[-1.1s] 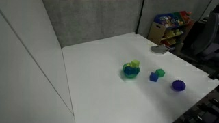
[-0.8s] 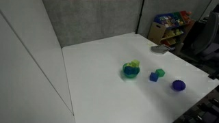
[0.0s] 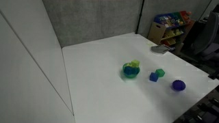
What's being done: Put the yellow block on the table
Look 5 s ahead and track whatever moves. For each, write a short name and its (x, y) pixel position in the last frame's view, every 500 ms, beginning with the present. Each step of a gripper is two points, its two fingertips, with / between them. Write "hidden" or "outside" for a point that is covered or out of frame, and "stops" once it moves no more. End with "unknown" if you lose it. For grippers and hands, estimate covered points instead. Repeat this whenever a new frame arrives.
yellow block: (135, 64) (135, 64) (135, 64) (135, 64) (135, 64) (135, 64) (135, 64) (135, 64) (136, 57) (144, 59) (146, 64)
gripper: outside/(217, 13) (215, 20)/(204, 20) (182, 33)/(172, 34) (163, 41)/(155, 44) (154, 47)/(146, 50) (147, 54)/(139, 57) (141, 59)/(134, 62) (137, 62)/(133, 64) (138, 56)/(134, 57) (149, 53)/(145, 55) (159, 49)/(152, 51)

